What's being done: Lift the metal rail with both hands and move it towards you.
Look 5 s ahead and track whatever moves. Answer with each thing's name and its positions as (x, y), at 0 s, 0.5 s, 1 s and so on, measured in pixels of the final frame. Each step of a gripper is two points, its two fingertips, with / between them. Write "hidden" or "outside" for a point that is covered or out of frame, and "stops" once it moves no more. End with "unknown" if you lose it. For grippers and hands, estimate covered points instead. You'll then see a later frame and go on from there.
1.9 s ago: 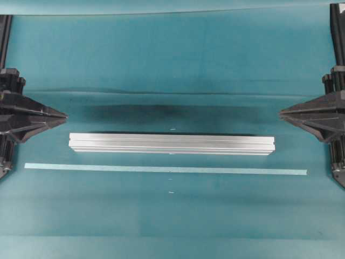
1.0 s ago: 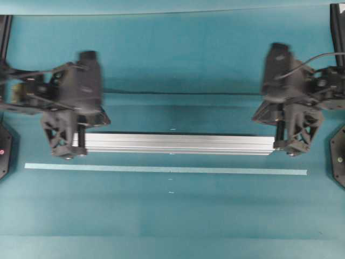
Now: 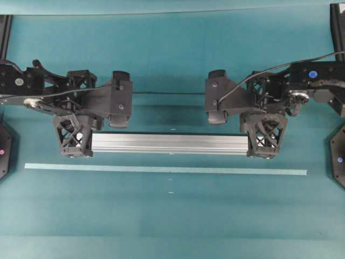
silver metal rail: (172, 144) (172, 144) (172, 144) (172, 144) (172, 144) (172, 144) (172, 144) (174, 137) (177, 128) (173, 112) (173, 99)
robot's left gripper: (114, 127)/(113, 129) (110, 113)/(108, 149) (112, 118)/(110, 153) (118, 123)/(118, 156) (119, 128)/(119, 160) (121, 137)/(121, 156) (122, 144)/(121, 155) (125, 143)/(124, 154) (119, 126)/(119, 139) (100, 110)/(101, 125) (101, 99)/(102, 116)
robot's right gripper: (239, 135)/(239, 131) (239, 153)/(238, 119) (237, 157)/(235, 124) (235, 161)/(233, 129) (233, 163)/(231, 132) (230, 158)/(231, 138) (230, 157)/(231, 143) (234, 157)/(235, 144) (244, 143)/(245, 127) (254, 126)/(255, 108) (260, 118)/(261, 98)

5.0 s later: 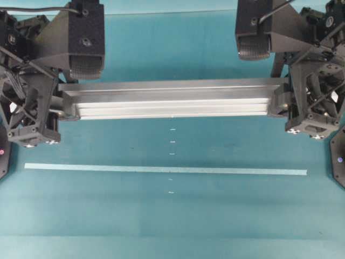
silver metal rail: (173, 99) (174, 106) (175, 127) (173, 139) (174, 150) (172, 154) (172, 156) stops
robot's left gripper: (101, 99)/(102, 116) (104, 102)/(104, 118) (110, 124)/(111, 138) (114, 137)/(115, 149) (120, 144)/(121, 155) (119, 148)/(120, 160) (120, 150)/(120, 161) (122, 152)/(122, 164) (122, 154)/(122, 165) (122, 153)/(123, 164) (123, 150)/(123, 161)
robot's right gripper: (260, 118)/(261, 98) (261, 123)/(262, 104) (244, 140)/(246, 124) (235, 155)/(236, 140) (233, 163)/(234, 149) (230, 168)/(231, 154) (230, 170)/(230, 156) stops

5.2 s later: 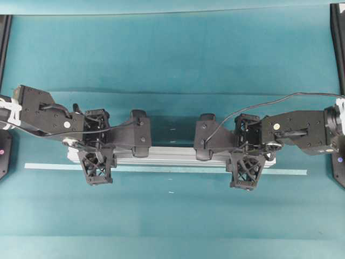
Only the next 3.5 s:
robot's left gripper: (123, 150)/(123, 161) (123, 154)/(123, 165) (126, 153)/(125, 164) (130, 139)/(128, 172) (128, 136)/(125, 171) (117, 123)/(113, 162) (105, 111)/(100, 155) (93, 106)/(88, 152)
robot's right gripper: (228, 171)/(229, 158) (228, 172)/(229, 159) (228, 172)/(229, 159) (226, 184)/(228, 154) (215, 177)/(218, 145) (223, 160)/(224, 123) (252, 150)/(251, 110) (267, 149)/(265, 108)

